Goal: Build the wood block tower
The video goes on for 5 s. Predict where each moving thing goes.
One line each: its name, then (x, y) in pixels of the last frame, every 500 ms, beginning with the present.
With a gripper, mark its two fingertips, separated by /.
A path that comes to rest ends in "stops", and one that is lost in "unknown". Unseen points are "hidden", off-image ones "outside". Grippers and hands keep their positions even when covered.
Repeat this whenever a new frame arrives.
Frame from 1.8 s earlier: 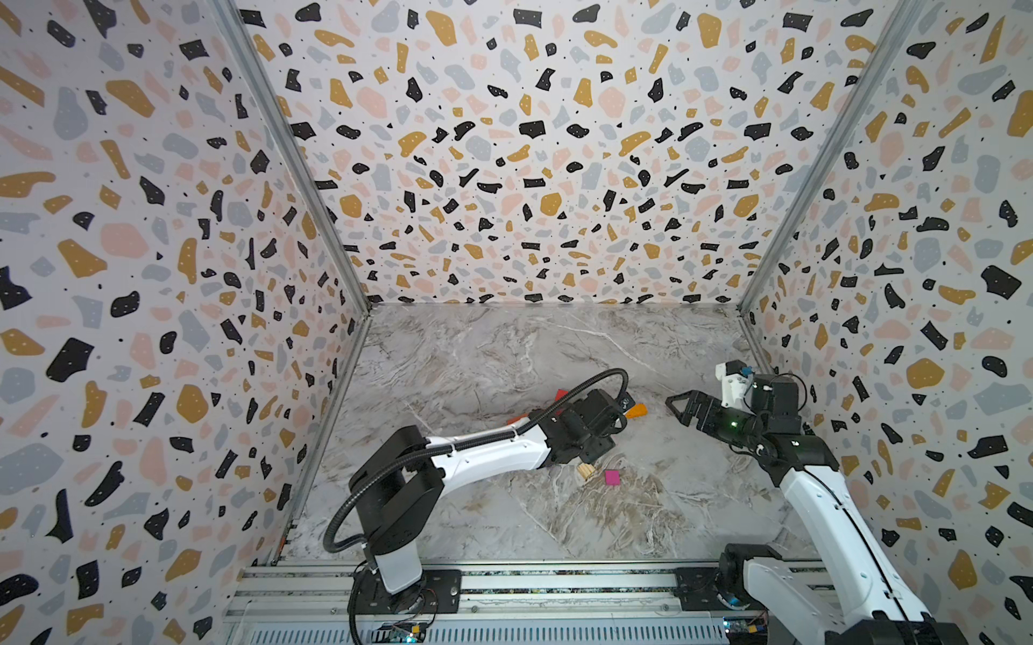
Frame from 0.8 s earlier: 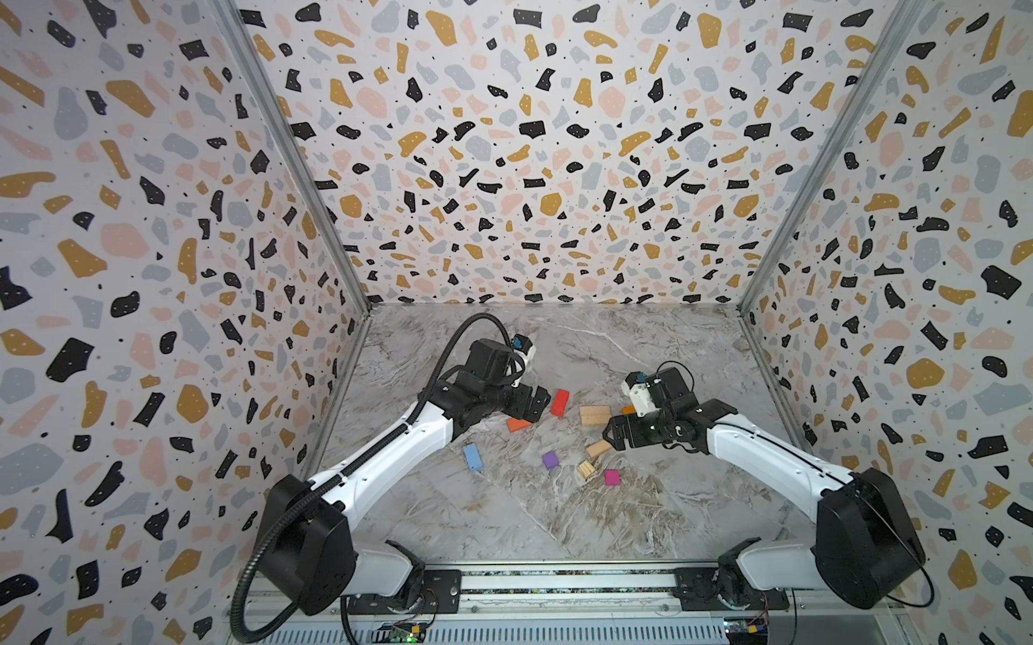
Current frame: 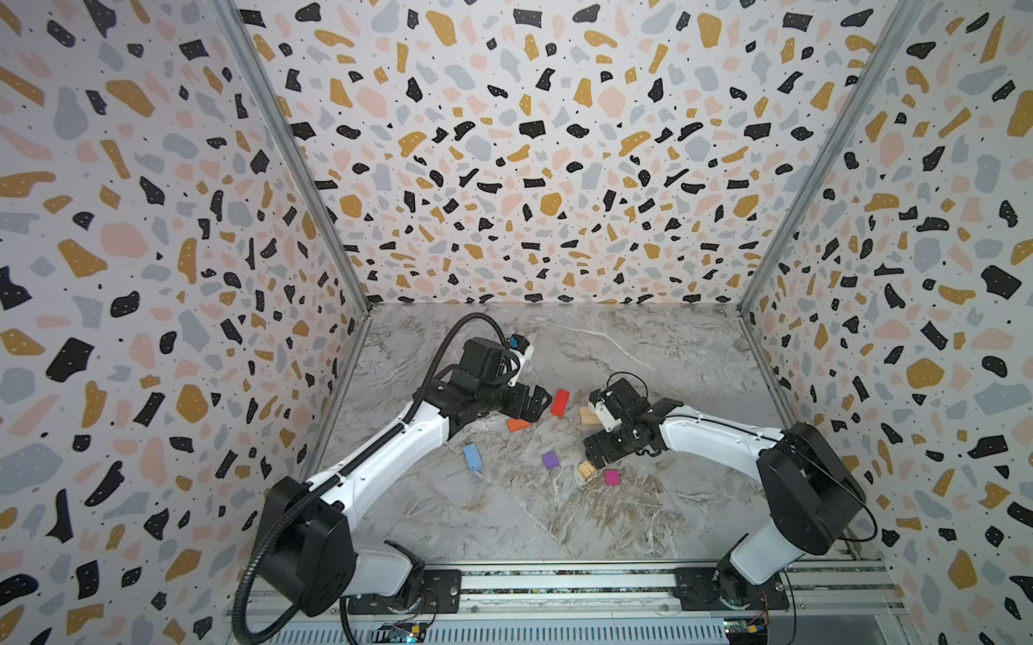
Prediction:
right gripper: (584, 445)/(597, 466) (583, 443)/(596, 464) (583, 442)/(596, 463) (583, 440)/(593, 460) (582, 430)/(587, 451) (581, 422)/(584, 443) stops

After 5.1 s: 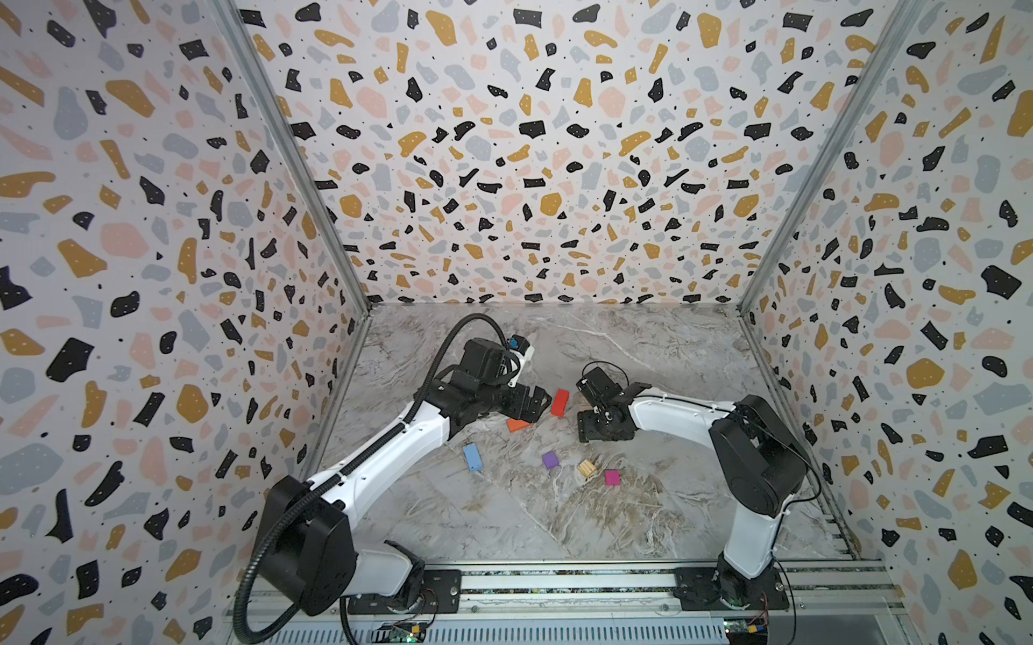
right gripper: (578, 419)/(581, 442) (576, 419)/(579, 442) (576, 419)/(579, 442) (576, 419)/(579, 442) (576, 419)/(579, 442) (576, 419)/(579, 442) (576, 419)/(579, 442) (575, 415)/(578, 440) (577, 407)/(579, 433) (579, 398)/(582, 423) (569, 413)/(579, 436)

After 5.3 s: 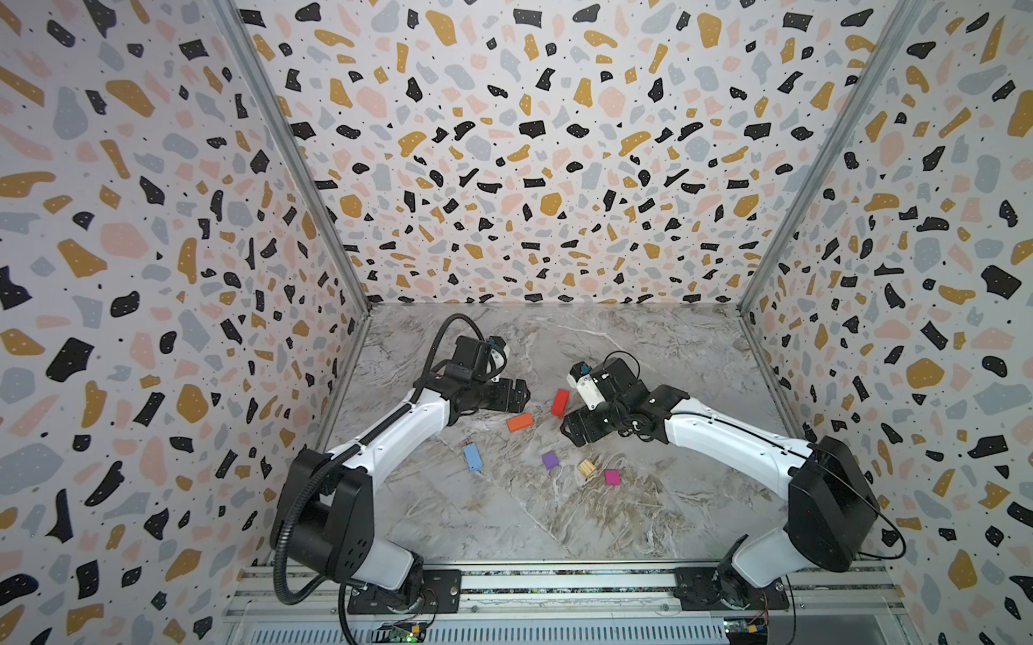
left gripper: (529, 389)/(525, 410) (534, 395)/(530, 417) (539, 402)/(535, 424) (543, 409)/(539, 430) (548, 418)/(543, 439) (523, 405)/(520, 426) (501, 397)/(499, 418) stops
right gripper: (562, 424)/(576, 447) (578, 419)/(593, 442) (591, 416)/(605, 439) (591, 417)/(607, 440) (589, 418)/(604, 440) (575, 416)/(586, 439) (554, 414)/(561, 438) (529, 413)/(534, 437) (513, 413)/(518, 437) stops

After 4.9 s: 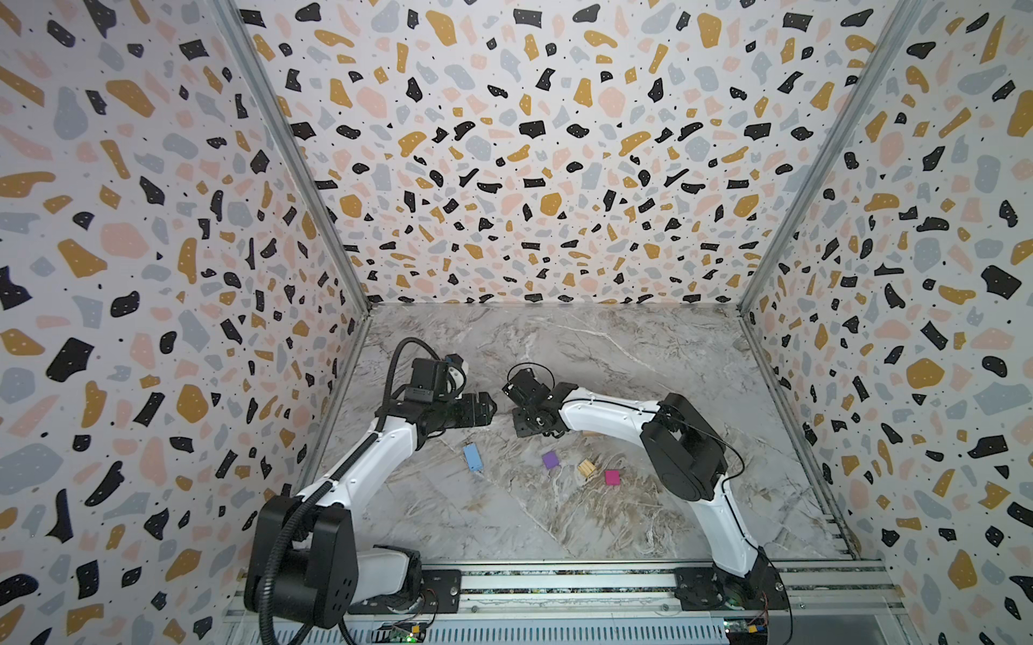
right gripper: (513, 416)/(518, 437) (518, 414)/(523, 435) (545, 404)/(549, 425) (581, 408)/(584, 429) stops

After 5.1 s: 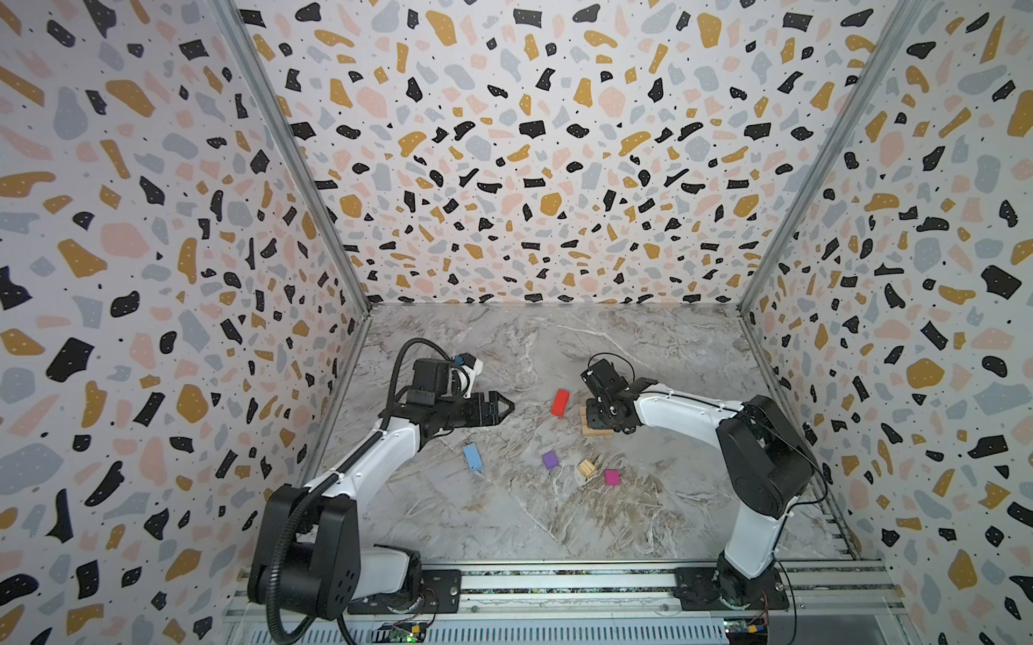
left gripper: (515, 405)/(508, 416) (515, 405)/(508, 416) (513, 406)/(507, 418) (502, 412)/(500, 429) (491, 418)/(494, 440) (487, 428)/(492, 449) (483, 439)/(490, 458) (481, 446)/(489, 463) (481, 446)/(488, 464) (491, 442)/(497, 460) (530, 427)/(534, 445)
right gripper: (586, 406)/(589, 429) (586, 406)/(589, 429) (587, 405)/(591, 427) (594, 397)/(598, 419) (600, 389)/(605, 411) (601, 393)/(607, 415) (602, 397)/(609, 419) (603, 400)/(611, 421) (605, 400)/(613, 421) stops

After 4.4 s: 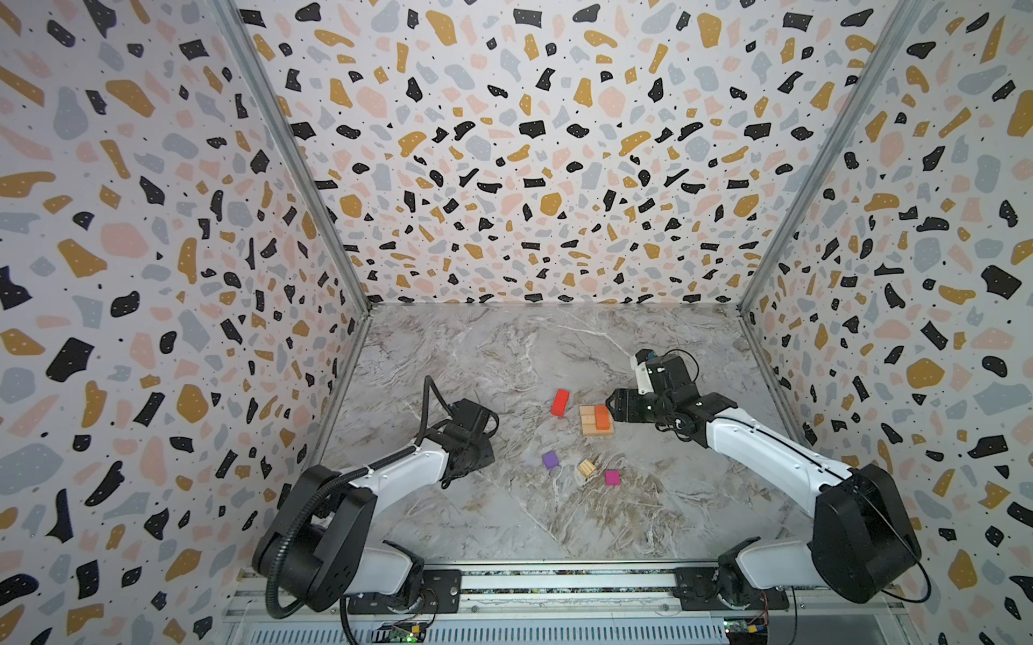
left gripper: (483, 445)/(489, 463) (522, 430)/(526, 448) (562, 414)/(564, 433) (582, 409)/(583, 428) (588, 409)/(590, 429) (593, 407)/(594, 425) (594, 407)/(596, 425) (593, 409)/(595, 426) (592, 410)/(594, 427) (594, 407)/(595, 426) (596, 398)/(596, 420)
right gripper: (605, 400)/(613, 421) (610, 404)/(618, 425) (616, 409)/(622, 430) (619, 416)/(625, 435) stops

